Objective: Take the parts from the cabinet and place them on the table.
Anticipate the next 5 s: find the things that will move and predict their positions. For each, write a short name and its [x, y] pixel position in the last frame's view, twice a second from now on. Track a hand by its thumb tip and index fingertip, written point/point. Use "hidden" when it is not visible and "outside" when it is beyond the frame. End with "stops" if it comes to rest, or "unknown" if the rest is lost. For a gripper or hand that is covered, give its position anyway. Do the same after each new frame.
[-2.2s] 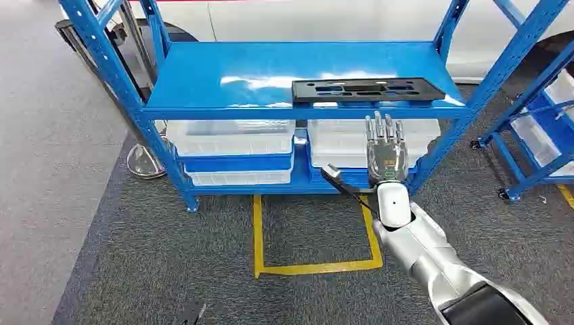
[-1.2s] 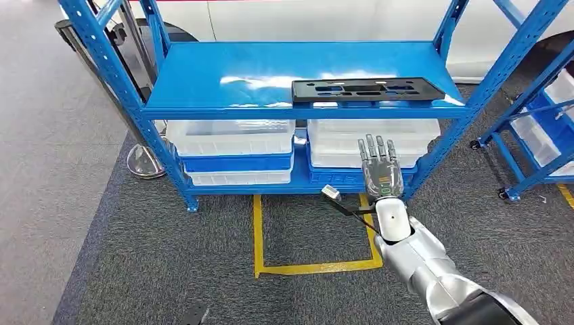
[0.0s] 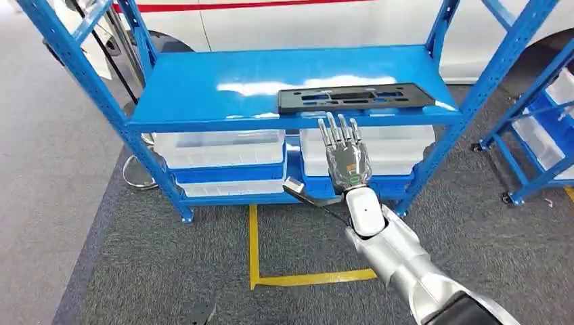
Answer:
black license plate holder: [354, 98] [363, 100] [363, 112] [383, 121] [373, 127] [390, 137] [386, 143] [388, 153] [387, 159] [389, 169] [393, 175]
right robot hand: [332, 150]/[320, 119] [338, 150]/[328, 120] [357, 151]/[350, 122] [364, 151]/[359, 123] [364, 153]/[359, 126] [365, 156]/[361, 130] [371, 158]/[369, 133] [374, 162]/[372, 137] [375, 168]/[373, 150] [376, 173]/[374, 161] [379, 173]/[377, 163]

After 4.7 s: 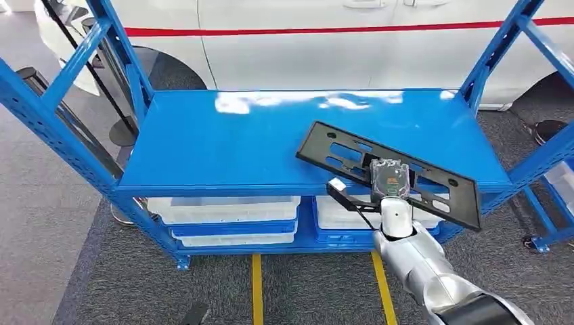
black license plate holder: [390, 174] [396, 176] [396, 174] [384, 153] [375, 148] [375, 154] [376, 160] [376, 162] stops
right robot hand: [377, 173]/[375, 163] [380, 173]/[378, 162] [382, 172]/[380, 160] [368, 156]/[364, 144] [358, 153]/[354, 141] [357, 159]/[352, 148] [358, 166]/[352, 155] [358, 167]/[353, 156] [359, 168]/[354, 157] stops

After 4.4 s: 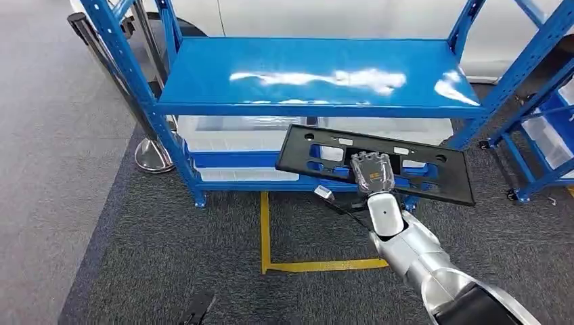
black license plate holder: [376, 163] [378, 165] [381, 167] [383, 169] [383, 170] [383, 170] [382, 166] [383, 159] [383, 153] [385, 148] [393, 148]
right robot hand: [360, 168]/[355, 157] [362, 169]/[358, 158] [365, 169]/[361, 159] [367, 171]/[362, 161] [368, 171]/[364, 161] [369, 171]/[366, 161] [368, 167]/[364, 157] [368, 160]/[365, 150] [369, 153]/[365, 143] [371, 148]/[367, 137] [376, 148]/[373, 137]

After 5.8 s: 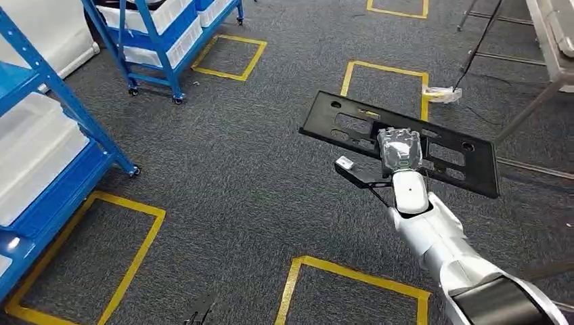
black license plate holder: [402, 143] [409, 132] [410, 129] [415, 129] [419, 128] [418, 130] [420, 131] [421, 132] [422, 134] [415, 137] [407, 141]
right robot hand: [385, 142]/[382, 132] [393, 130]/[390, 120] [393, 127]/[391, 118] [398, 127]/[396, 117] [401, 125]/[399, 115] [401, 128]/[399, 118] [403, 128]/[400, 118] [404, 129]/[401, 119] [402, 130]/[400, 120] [395, 134]/[392, 125] [388, 140]/[385, 130]

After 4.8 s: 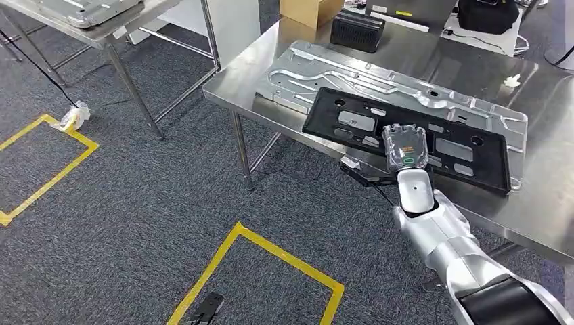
black license plate holder: [408, 140] [404, 142] [401, 145] [393, 145] [384, 146] [378, 145] [373, 144] [368, 142] [370, 141] [367, 146] [362, 150]
right robot hand: [389, 138]/[387, 128] [386, 142]/[383, 132] [383, 145]/[379, 136] [375, 147]/[371, 137] [367, 149]/[363, 139] [361, 149]/[357, 139] [356, 147]/[352, 137] [352, 145]/[347, 136] [354, 144]/[348, 134] [349, 145]/[347, 124] [347, 144]/[353, 107]

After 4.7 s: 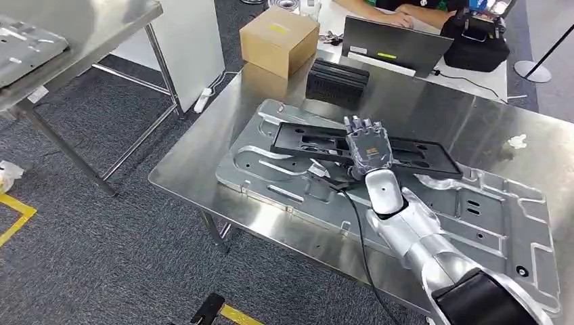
black license plate holder: [364, 150] [360, 150] [357, 151] [358, 151] [361, 151] [335, 134] [345, 115] [329, 92] [333, 72] [331, 58] [326, 45]
right robot hand: [345, 146]/[346, 118] [348, 142]/[357, 100] [351, 137]/[368, 83] [346, 144]/[367, 91] [340, 154]/[363, 105] [343, 153]/[367, 105] [343, 155]/[365, 108] [344, 158]/[366, 109] [344, 160]/[365, 111] outside outside

